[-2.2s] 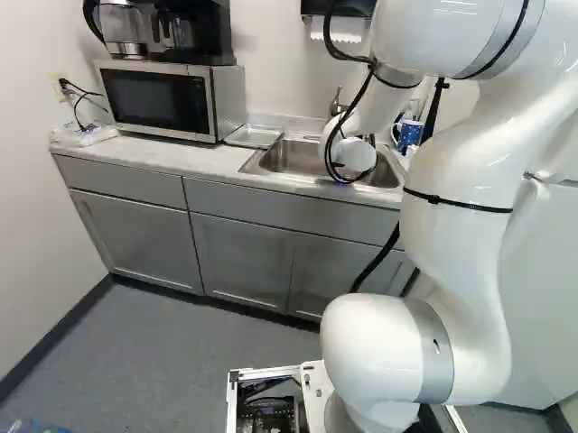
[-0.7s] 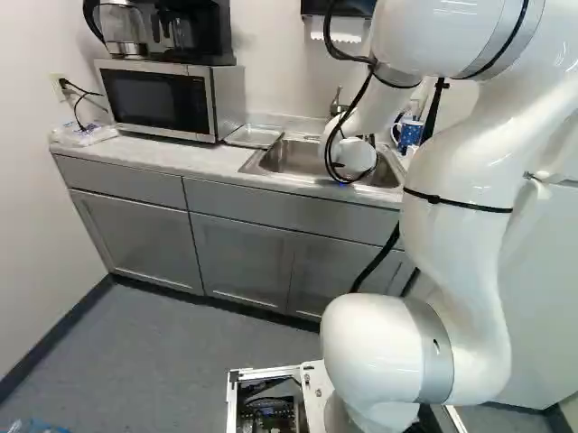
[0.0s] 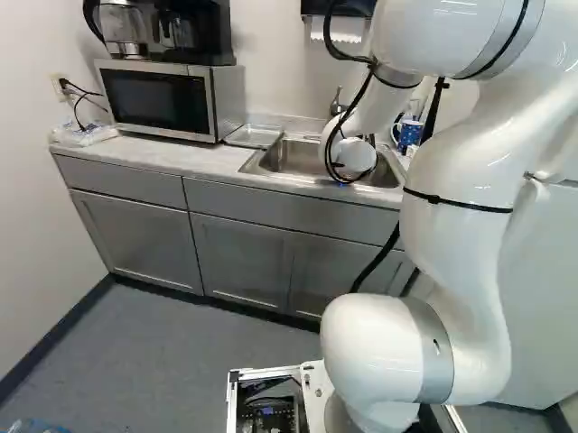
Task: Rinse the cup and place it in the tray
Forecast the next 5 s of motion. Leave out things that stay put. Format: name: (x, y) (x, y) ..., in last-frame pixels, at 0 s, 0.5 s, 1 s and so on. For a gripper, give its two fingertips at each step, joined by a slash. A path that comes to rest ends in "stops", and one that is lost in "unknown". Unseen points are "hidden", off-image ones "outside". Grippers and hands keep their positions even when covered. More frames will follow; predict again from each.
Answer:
robot gripper: (331, 147)/(350, 149) (331, 147)/(350, 149) (331, 147)/(350, 149) (331, 147)/(350, 149) (331, 147)/(350, 149) (331, 147)/(350, 149) (329, 147)/(349, 149) (328, 147)/(347, 149) (325, 147)/(344, 149) (316, 145)/(335, 146) (308, 140)/(327, 142)

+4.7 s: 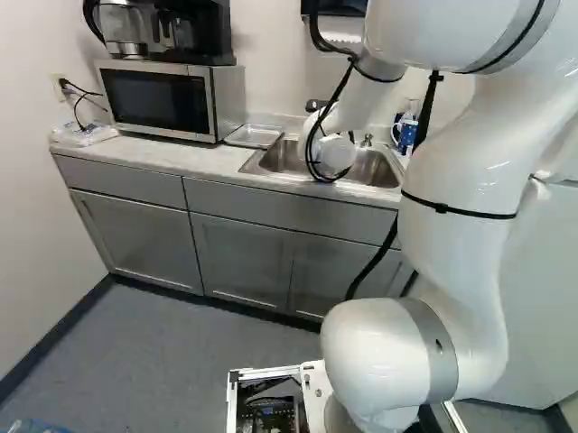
robot gripper: (312, 143)/(331, 145) (304, 137)/(324, 139) (299, 130)/(319, 132) (294, 122)/(314, 124) (291, 117)/(311, 118) (291, 114)/(310, 118) (293, 111)/(309, 120) (295, 108)/(306, 121) (298, 105)/(303, 122) (301, 103)/(301, 121) (304, 103)/(298, 120)

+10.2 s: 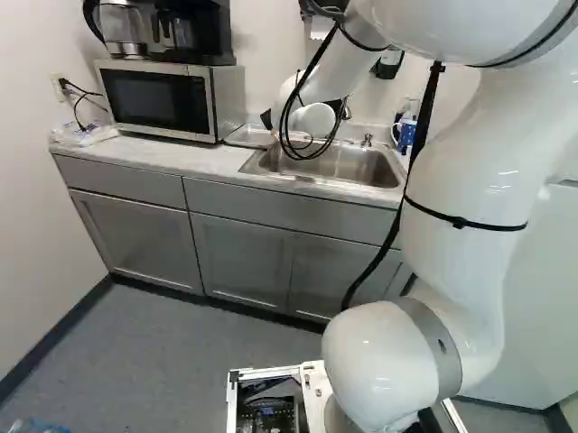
robot gripper: (298, 105)/(303, 122) (296, 107)/(306, 122) (293, 111)/(309, 120) (291, 115)/(311, 118) (291, 116)/(311, 116) (291, 116)/(311, 116) (276, 115)/(296, 115) (263, 116)/(283, 116) (252, 118)/(272, 118) (248, 124)/(267, 124) (247, 125)/(266, 125)

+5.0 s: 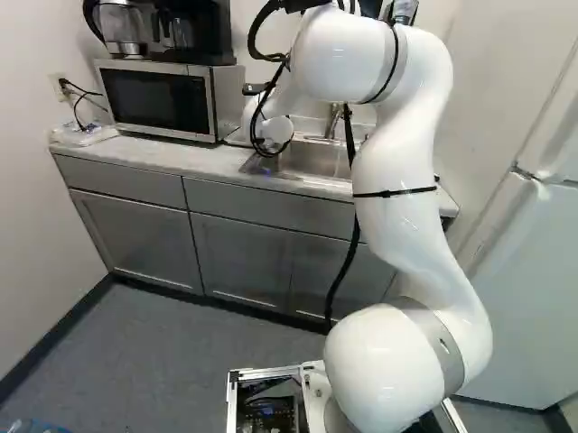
robot gripper: (247, 125)/(266, 125) (247, 125)/(266, 125) (247, 125)/(268, 125) (244, 125)/(271, 125) (244, 121)/(273, 121) (245, 113)/(274, 113) (245, 106)/(274, 106) (247, 99)/(276, 99) (250, 91)/(279, 91) (254, 84)/(283, 84) (261, 77)/(290, 77)

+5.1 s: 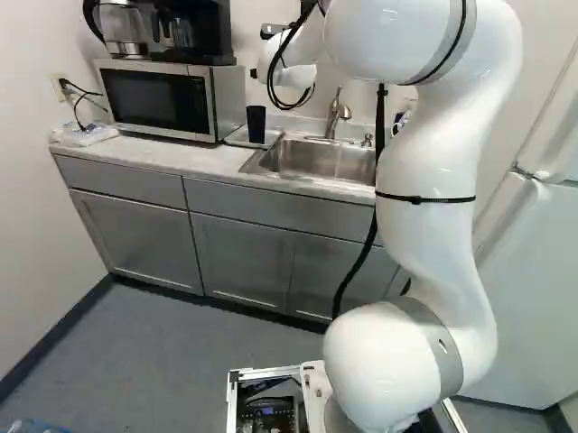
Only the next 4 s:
robot gripper: (263, 76)/(292, 76) (273, 70)/(300, 70) (285, 67)/(308, 67) (301, 68)/(314, 68) (315, 73)/(321, 73) (327, 83)/(331, 83) (334, 91)/(338, 91) (334, 95)/(338, 95) (333, 97)/(337, 97)

